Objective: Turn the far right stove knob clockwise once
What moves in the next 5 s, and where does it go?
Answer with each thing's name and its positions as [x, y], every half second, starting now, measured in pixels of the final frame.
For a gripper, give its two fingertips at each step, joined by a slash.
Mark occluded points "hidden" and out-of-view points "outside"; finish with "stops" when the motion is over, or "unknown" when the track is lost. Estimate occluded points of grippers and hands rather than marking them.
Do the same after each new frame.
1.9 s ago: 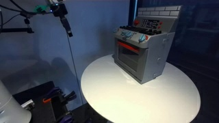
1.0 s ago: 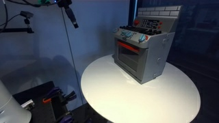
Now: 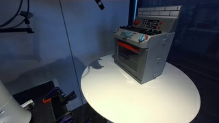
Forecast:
gripper: [103, 9]/[101, 7] [115, 7]/[113, 7] [121, 9]/[118, 10] [121, 10]/[118, 10] [121, 10]/[118, 9] [122, 11]/[117, 9] [128, 14]/[122, 12] [135, 21]/[128, 18] [140, 25]/[133, 22] [141, 25]/[134, 22] [144, 31]/[135, 27]

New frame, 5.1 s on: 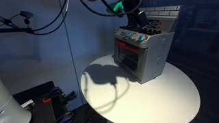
gripper: [144, 33]/[136, 28] [148, 36]/[139, 32] [148, 40]/[139, 36] [147, 40]/[140, 37] [147, 39]/[140, 37] [147, 39]/[140, 37] [147, 38]/[140, 36] [144, 37]/[141, 36] stops

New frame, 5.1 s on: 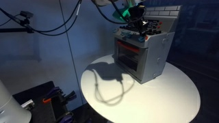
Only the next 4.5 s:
gripper: [144, 36]/[142, 35] [144, 36]/[143, 35] [143, 37]/[143, 35] [143, 37]/[143, 35] [145, 33]/[143, 27] [141, 33]/[138, 25] [131, 36]/[127, 30] [117, 35]/[113, 31] [109, 28]/[105, 28] [106, 24]/[103, 25]

